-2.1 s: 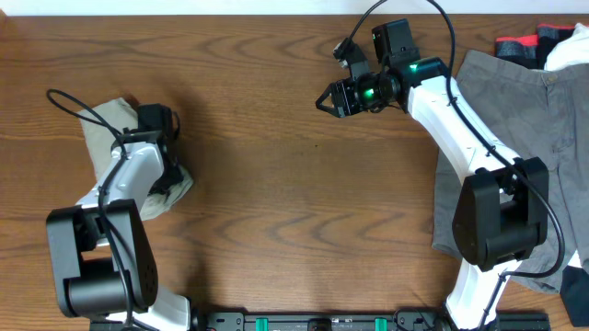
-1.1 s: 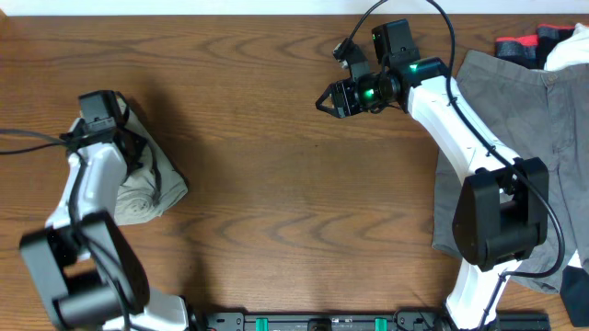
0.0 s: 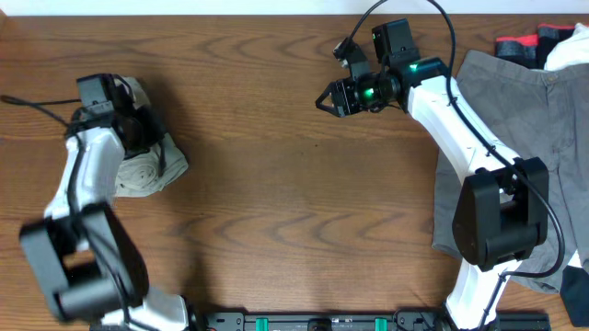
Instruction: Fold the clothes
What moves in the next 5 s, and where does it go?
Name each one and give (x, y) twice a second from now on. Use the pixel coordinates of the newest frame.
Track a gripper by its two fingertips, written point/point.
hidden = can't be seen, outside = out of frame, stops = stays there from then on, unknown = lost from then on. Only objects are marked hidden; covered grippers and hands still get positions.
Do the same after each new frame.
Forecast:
grey shorts: (523, 165) (523, 165) (523, 165) (523, 165) (523, 165) (523, 165) (523, 165) (516, 165) (481, 165) (447, 164) (417, 165)
white T-shirt: (561, 120) (561, 120) (561, 120) (561, 120) (561, 120) (561, 120) (561, 120) (560, 117) (554, 105) (548, 94) (545, 86)
black garment with red trim: (545, 164) (545, 164) (545, 164) (545, 164) (545, 164) (545, 164) (545, 164) (544, 163) (539, 158) (533, 154) (530, 151)
robot's left gripper: (155, 131)/(159, 128) (169, 180)/(169, 179) (141, 179)/(142, 178) (117, 165)/(146, 146) (191, 156)/(218, 146) (270, 166)/(295, 167) (363, 177)/(381, 180) (364, 176)/(381, 177) (333, 178)/(346, 176) (206, 147)/(221, 141) (187, 149)/(207, 142)
robot's right gripper: (318, 104)/(331, 100) (318, 103)/(330, 100) (317, 103)/(329, 101) (354, 85)/(376, 84) (432, 98)/(461, 108) (442, 79)/(466, 89) (450, 75)/(474, 87) (449, 84)/(465, 94) (452, 77)/(452, 77) (346, 60)/(346, 59) (254, 118)/(267, 109)

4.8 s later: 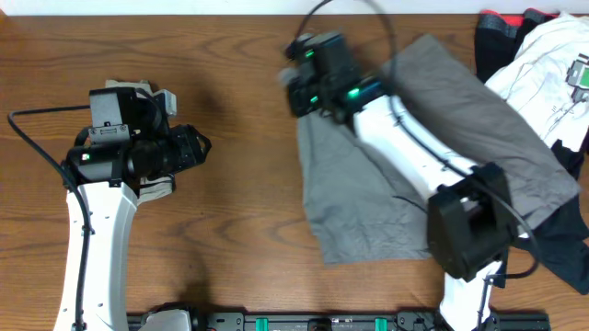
grey shorts: (426, 164) (404, 167) (391, 168) (391, 168) (391, 168) (391, 168) (391, 168) (388, 168) (349, 173) (346, 174) (327, 157)
white T-shirt: (545, 86) (545, 86) (545, 86) (545, 86) (554, 117) (556, 134) stops
robot's left gripper: (193, 148)/(210, 143) (184, 149)/(209, 141) (226, 148)/(250, 147) (246, 137)/(270, 139) (251, 144)/(274, 146) (251, 145)/(274, 146) (259, 127)/(281, 129) (242, 147)/(251, 147) (206, 176)/(213, 175) (194, 177)/(217, 170) (190, 150)/(222, 138)
robot's right gripper: (285, 92)/(285, 92) (269, 113)/(288, 101) (438, 66)/(442, 67) (500, 113)/(501, 113) (555, 143)/(555, 143) (580, 108)/(586, 112) (494, 78)/(502, 84) (438, 82)/(448, 86) (420, 101)/(436, 106) (423, 118)/(426, 119) (382, 73)/(385, 74)

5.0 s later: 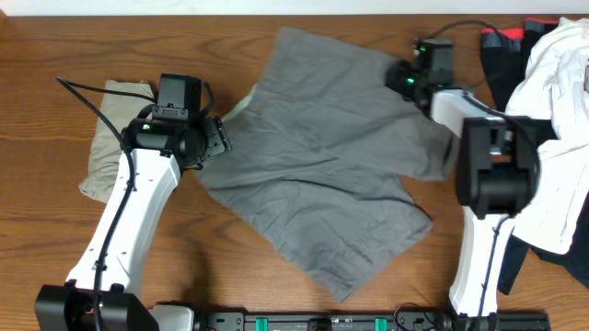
grey shorts: (327, 157) (312, 158) (313, 157) (313, 157) (313, 157) (313, 157) (316, 156) (324, 154) (331, 152) stops
robot's left gripper: (190, 150)/(222, 138) (193, 151)/(226, 138) (194, 154)/(226, 144) (201, 170)/(230, 163) (201, 170)/(230, 164) (201, 170)/(230, 164) (201, 170)/(231, 164) (202, 167)/(231, 161) (202, 168)/(231, 162) (203, 166)/(228, 160) (221, 154)/(222, 154)
robot's right gripper: (382, 73)/(385, 74) (355, 79)/(369, 83) (437, 72)/(453, 81) (420, 77)/(426, 80) (453, 81)/(456, 83) (440, 72)/(447, 78) (418, 73)/(422, 74) (454, 63)/(456, 65) (456, 58)/(466, 67) (496, 61)/(501, 65) (402, 83)/(410, 85)

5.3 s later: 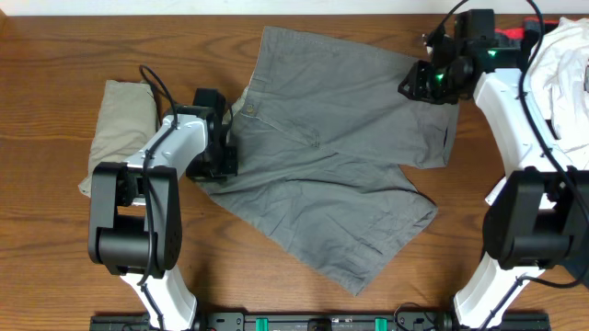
grey shorts: (330, 152) (328, 150) (325, 148) (322, 141) (322, 141) (322, 141) (327, 142) (334, 144) (330, 145) (319, 147) (314, 148)
robot's left gripper: (223, 180)/(224, 180) (209, 210)/(210, 210) (196, 190)/(226, 179) (203, 165)/(234, 156) (209, 160)/(239, 152) (213, 178)/(244, 171) (215, 186)/(245, 180) (223, 177)/(250, 173) (236, 147)/(252, 148) (220, 155)/(221, 155) (215, 158)/(215, 158)
robot's right gripper: (399, 89)/(409, 92) (397, 120)/(405, 122) (398, 75)/(404, 77) (378, 66)/(392, 71) (428, 110)/(452, 119) (411, 168)/(423, 172) (437, 172)/(442, 174) (429, 160)/(441, 164) (424, 170)/(437, 176) (422, 196)/(439, 203) (409, 190)/(420, 194)

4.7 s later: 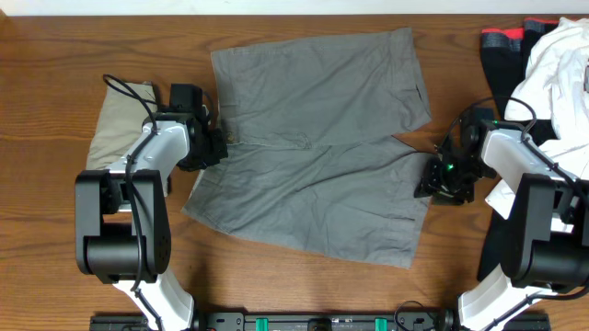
robot's left gripper: (215, 158)/(216, 157) (215, 158)/(215, 158) (215, 158)/(215, 158) (214, 158)/(215, 157) (207, 161)/(227, 154) (221, 140)/(234, 140) (224, 138)/(233, 139) (228, 140)/(230, 140) (220, 134)/(221, 134) (214, 134)/(222, 134) (219, 127)/(233, 128)

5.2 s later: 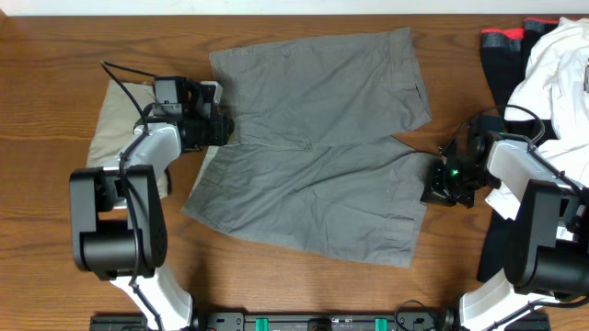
robot's left gripper: (220, 125)/(233, 126) (228, 128)/(229, 128) (216, 119)/(217, 119) (194, 126)/(214, 126) (185, 142)/(210, 141) (199, 179)/(217, 175) (206, 205)/(224, 199) (206, 205)/(223, 199) (207, 204)/(224, 197) (199, 189)/(223, 180) (189, 212)/(213, 200)
robot's right gripper: (423, 198)/(423, 198) (423, 198)/(423, 198) (423, 198)/(423, 198) (420, 195)/(426, 198) (446, 183)/(457, 190) (420, 183)/(422, 183) (423, 211)/(423, 211) (455, 211)/(455, 211) (426, 189)/(429, 191) (423, 208)/(433, 214) (405, 258)/(423, 267)

